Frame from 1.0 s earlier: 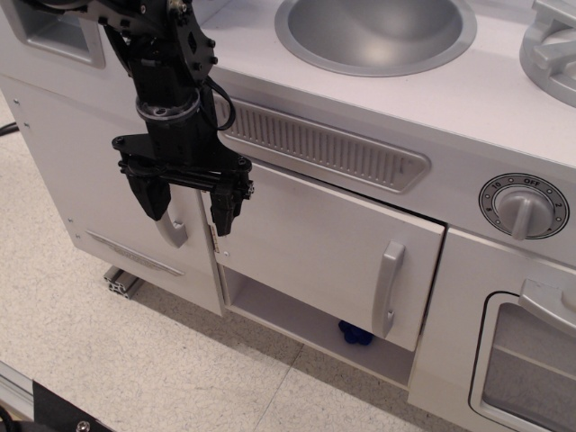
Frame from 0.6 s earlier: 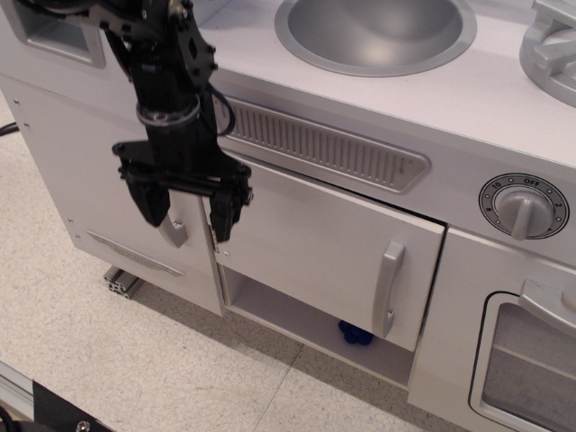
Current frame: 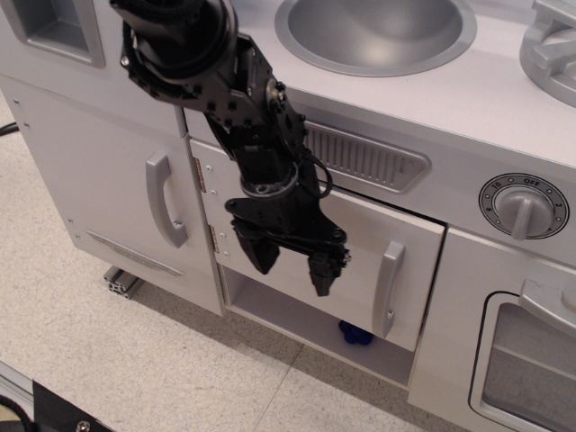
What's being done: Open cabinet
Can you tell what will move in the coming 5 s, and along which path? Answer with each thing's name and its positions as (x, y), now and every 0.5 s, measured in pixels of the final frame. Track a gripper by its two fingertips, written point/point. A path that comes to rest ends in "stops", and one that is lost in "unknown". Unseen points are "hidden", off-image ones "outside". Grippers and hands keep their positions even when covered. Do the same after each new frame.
white cabinet door with handle: (315, 247) (315, 247) (315, 247) (313, 250) (307, 258) (304, 262) (301, 266) (297, 269) (280, 283) (197, 305) (133, 306)
black robot gripper: (265, 274)/(322, 295) (322, 289)/(383, 312) (340, 287)/(401, 307) (362, 304)/(391, 313) (347, 303)/(378, 314) (332, 262)/(379, 280) (318, 222)/(380, 247) (345, 231)/(404, 261) (322, 256)/(374, 283) (227, 281)/(279, 310) (180, 283)/(229, 315)

